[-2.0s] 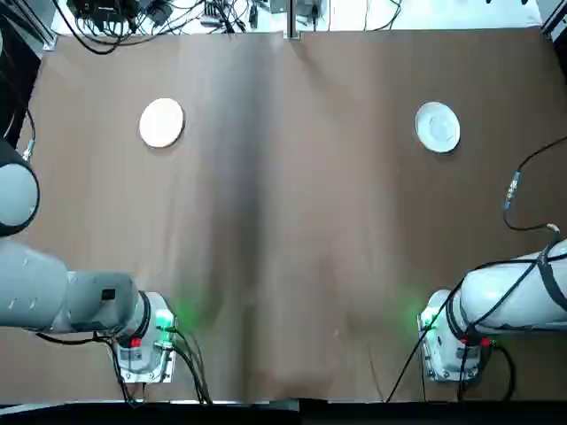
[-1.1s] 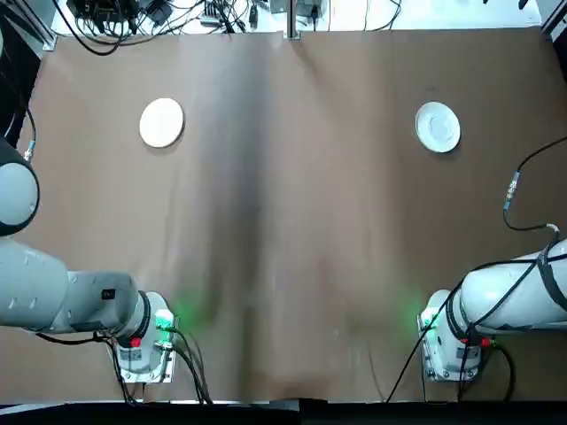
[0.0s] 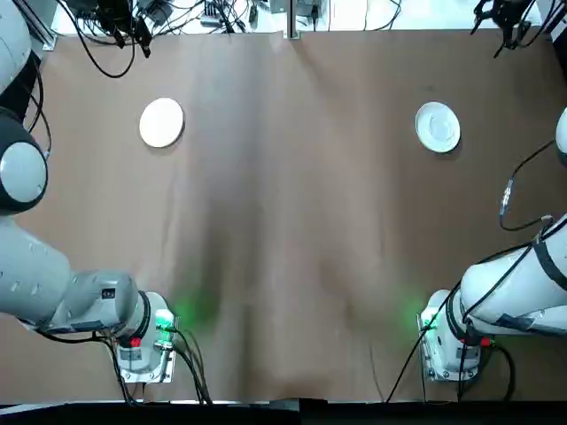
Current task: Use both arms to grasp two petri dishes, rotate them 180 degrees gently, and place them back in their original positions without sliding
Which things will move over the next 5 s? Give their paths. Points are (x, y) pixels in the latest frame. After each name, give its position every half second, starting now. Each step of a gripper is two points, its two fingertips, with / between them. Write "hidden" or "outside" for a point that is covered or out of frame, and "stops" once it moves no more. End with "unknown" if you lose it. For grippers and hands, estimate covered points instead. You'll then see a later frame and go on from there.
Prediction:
left gripper: (147, 57)/(121, 47) (145, 68)/(138, 59) (146, 82)/(140, 74) (151, 99)/(144, 93) (157, 117)/(148, 113) (154, 129)/(145, 125) (158, 138)/(147, 135) (160, 142)/(148, 138) (162, 142)/(149, 139) stops
right gripper: (471, 34)/(494, 58) (460, 57)/(473, 83) (450, 75)/(457, 100) (446, 90)/(451, 108) (442, 104)/(444, 115) (440, 107)/(442, 117) (439, 111)/(440, 120) (437, 113)/(439, 123) (436, 115)/(437, 123) (436, 115)/(437, 119) (437, 108)/(438, 111)

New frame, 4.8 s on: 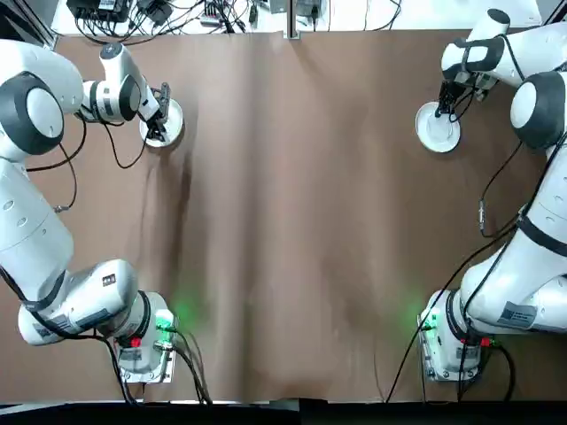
clear petri dish: (160, 127) (160, 125) (160, 123) (155, 109) (152, 105) (150, 103) (154, 109) (159, 107) (161, 110) (159, 122) (160, 122)
clear petri dish: (440, 127) (443, 112) (448, 99) (454, 93) (458, 93) (463, 94) (469, 87) (474, 67) (470, 73) (459, 74) (453, 82)
left gripper: (163, 140)/(151, 137) (164, 136)/(152, 135) (164, 134)/(152, 133) (158, 119)/(149, 118) (159, 113)/(152, 113) (161, 110)/(157, 111) (168, 109)/(166, 112) (169, 102)/(166, 104) (167, 106)/(164, 107) (162, 118)/(159, 118) (163, 114)/(160, 116)
right gripper: (436, 114)/(437, 117) (438, 99)/(439, 101) (442, 86)/(444, 88) (445, 79)/(447, 82) (448, 80)/(450, 83) (450, 83)/(453, 85) (454, 78)/(456, 80) (459, 61)/(461, 63) (455, 72)/(458, 73) (450, 78)/(453, 80) (449, 89)/(452, 91)

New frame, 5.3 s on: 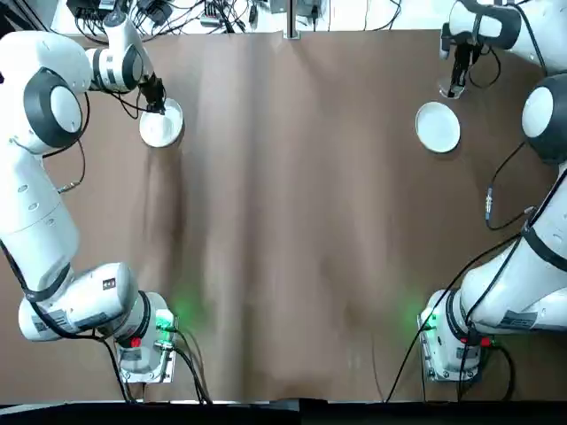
clear petri dish: (450, 87) (444, 107) (439, 118) (438, 122) stops
left gripper: (163, 112)/(160, 114) (165, 104)/(159, 120) (168, 90)/(153, 111) (174, 82)/(150, 96) (175, 73)/(148, 77) (169, 61)/(142, 59) (160, 47)/(134, 41) (154, 42)/(128, 35) outside outside outside
right gripper: (448, 95)/(452, 97) (444, 118)/(447, 120) (439, 127)/(443, 127) (438, 132)/(443, 129) (447, 108)/(450, 93) (451, 75)/(454, 59) (450, 47)/(455, 37) (441, 26)/(464, 19) outside outside outside

